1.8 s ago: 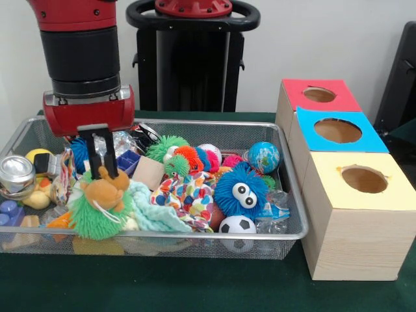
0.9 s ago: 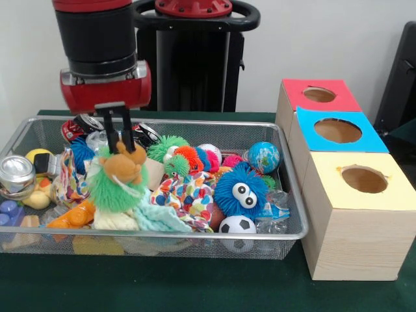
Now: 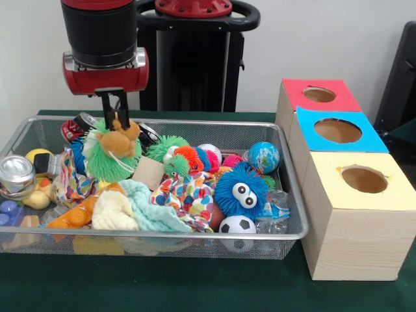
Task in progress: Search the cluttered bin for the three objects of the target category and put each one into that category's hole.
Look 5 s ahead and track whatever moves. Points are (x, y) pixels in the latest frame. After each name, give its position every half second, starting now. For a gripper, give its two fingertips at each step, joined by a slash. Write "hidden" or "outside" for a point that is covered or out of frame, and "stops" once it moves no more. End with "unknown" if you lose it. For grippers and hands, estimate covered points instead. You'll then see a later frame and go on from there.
brown plush bear: (120, 140) (162, 183) (164, 188) stops
green spiky puffer ball: (112, 152) (124, 169) (138, 174) (143, 175) stops
wooden cube: (148, 174) (100, 170) (96, 169) stops
gripper: (115, 130)/(115, 130) (129, 128)/(100, 131) (131, 128)/(101, 131) (131, 147)/(99, 151) (130, 168)/(96, 172) (157, 178)/(125, 184) (183, 167)/(153, 174) (181, 158)/(152, 164) (176, 164)/(149, 170) (182, 176)/(155, 183) (182, 184)/(156, 190)

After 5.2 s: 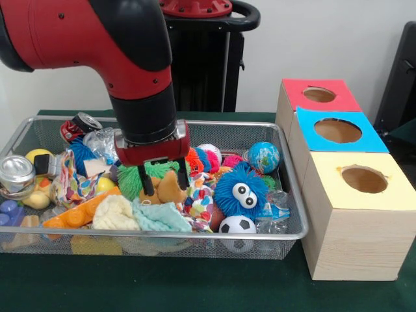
brown plush bear: (163, 190) (156, 194) (153, 199) (151, 200) (148, 197) (136, 182) (125, 154) (131, 136) (137, 125) (139, 137) (154, 145)
gripper: (179, 189)/(153, 194) (167, 199)/(142, 204) (161, 207)/(145, 210) (153, 210)/(153, 210) (153, 210)/(152, 210) (140, 192)/(140, 192) (126, 159)/(126, 159) (130, 142)/(130, 142) (138, 128)/(137, 128) (138, 139)/(137, 139) (152, 146)/(152, 146)

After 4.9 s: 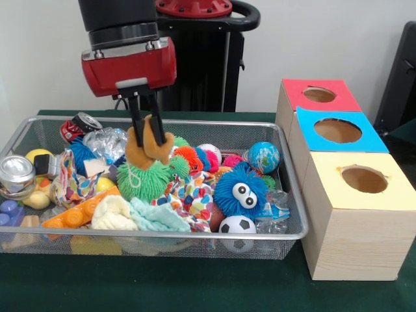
brown plush bear: (149, 144) (172, 147) (197, 147) (241, 147) (264, 138) (268, 123) (272, 114) (281, 88) (278, 70) (279, 70) (285, 70)
gripper: (147, 146)/(147, 146) (172, 148)/(172, 149) (193, 147)/(192, 148) (237, 148)/(236, 148) (271, 141)/(271, 141) (273, 125)/(273, 125) (278, 114)/(278, 115) (286, 90)/(285, 90) (284, 71)/(283, 71) (280, 66)/(279, 66) (288, 72)/(288, 72)

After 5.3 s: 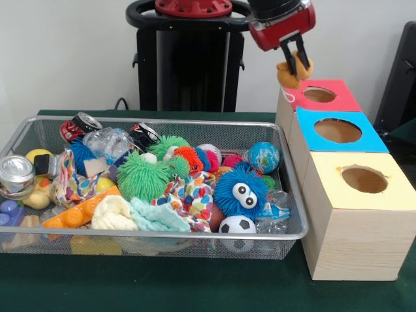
brown plush bear: (294, 71) (316, 64) (322, 76) (319, 90) (315, 97) (314, 98) (313, 99) hidden hidden hidden hidden
gripper: (299, 71)/(299, 71) (320, 64)/(320, 64) (328, 75)/(328, 75) (323, 95)/(323, 95) (312, 105)/(312, 105) (312, 106)/(312, 106) (312, 109)/(312, 109) (324, 107)/(310, 112) (324, 107)/(310, 112) (319, 108)/(312, 110) (309, 108)/(309, 108)

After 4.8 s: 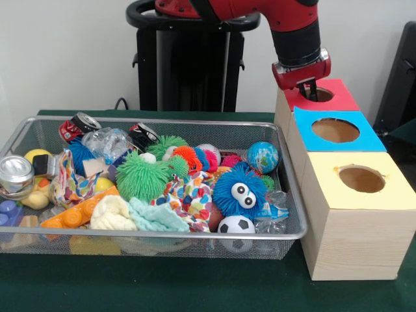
green spiky puffer ball: (142, 177) (142, 177) (142, 177) (142, 177) (142, 177) (142, 177) (142, 177) (140, 177) (136, 176) (131, 174) (125, 173)
gripper: (309, 108)/(309, 108) (309, 106)/(309, 106) (305, 88)/(305, 88) (286, 80)/(286, 80) (273, 97)/(273, 97) (234, 131)/(234, 131) (193, 169)/(193, 169) (177, 197)/(177, 197) (164, 195)/(164, 195) (151, 195)/(151, 195) (148, 194)/(148, 194)

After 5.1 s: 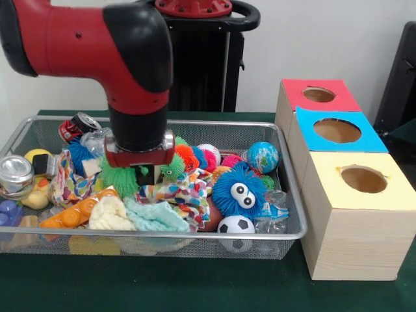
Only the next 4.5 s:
green spiky puffer ball: (124, 173) (132, 174) (138, 175) stops
long orange building block: (78, 212) (78, 212) (78, 212) (78, 212) (78, 212) (67, 212) (50, 213) (33, 213) (23, 212) (22, 214)
polka-dot cloth: (72, 182) (72, 182) (72, 182) (72, 182) (72, 182) (67, 183) (61, 185) (57, 188) stops
gripper: (146, 192)/(146, 192) (111, 173)/(111, 173) (89, 154)/(89, 154) (103, 174)/(103, 174) (125, 193)/(125, 193) (100, 188)/(100, 188) (83, 186)/(83, 186) (61, 187)/(61, 187) (49, 184)/(49, 184) (49, 185)/(49, 185)

